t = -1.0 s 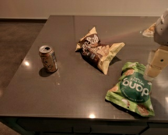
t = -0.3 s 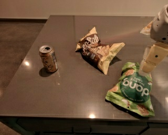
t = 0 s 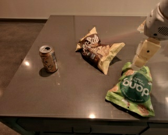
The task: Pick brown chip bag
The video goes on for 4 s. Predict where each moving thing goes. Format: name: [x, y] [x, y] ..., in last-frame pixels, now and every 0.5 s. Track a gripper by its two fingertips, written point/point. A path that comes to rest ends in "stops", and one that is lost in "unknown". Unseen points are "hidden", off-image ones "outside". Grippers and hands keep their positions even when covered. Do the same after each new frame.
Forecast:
brown sea salt chip bag: [98, 51] [98, 51] [98, 51] [98, 51] [98, 51] [98, 51] [97, 50] [98, 47] [101, 41]
robot gripper: [135, 69]/[138, 30] [125, 63]/[131, 28] [116, 59]/[126, 29] [107, 59]/[117, 32] [100, 59]/[109, 37] [95, 59]/[104, 41] [95, 58]/[99, 49] [97, 55]/[99, 51] [102, 47]/[103, 44]

